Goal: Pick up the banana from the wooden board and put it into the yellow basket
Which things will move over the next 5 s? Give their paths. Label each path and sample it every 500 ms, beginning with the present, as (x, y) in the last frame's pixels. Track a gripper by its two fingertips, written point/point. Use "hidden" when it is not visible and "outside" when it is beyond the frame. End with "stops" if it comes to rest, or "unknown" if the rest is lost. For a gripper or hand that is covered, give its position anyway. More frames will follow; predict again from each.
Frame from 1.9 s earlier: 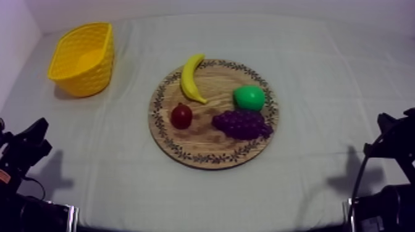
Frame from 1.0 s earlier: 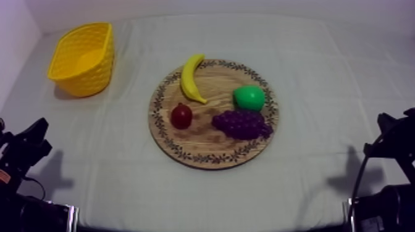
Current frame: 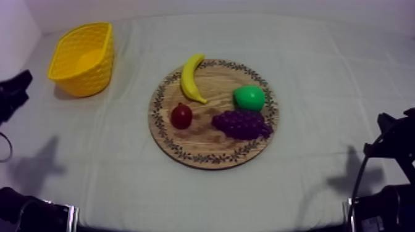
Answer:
robot's left gripper: (30, 77)/(30, 77) outside outside (144, 20)/(144, 20) (169, 50)/(169, 50) (171, 65)/(172, 65) (156, 72)/(189, 66) (158, 78)/(192, 72) (170, 78)/(202, 72) (176, 77)/(206, 73) (177, 86)/(194, 85)

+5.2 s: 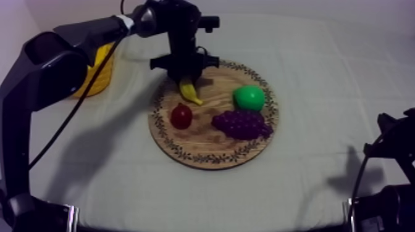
yellow banana: (187, 81) (139, 41) (94, 37) (73, 51) (80, 60) (82, 66) stops
robot's left gripper: (180, 84)/(195, 85) (145, 46)/(161, 44) (71, 45)/(85, 39) (70, 60)/(83, 55) (77, 67)/(90, 62) (81, 59)/(88, 56) (72, 48)/(74, 47) (43, 92)/(43, 92) (39, 118)/(39, 118) (45, 124)/(45, 124) (46, 124)/(46, 124)

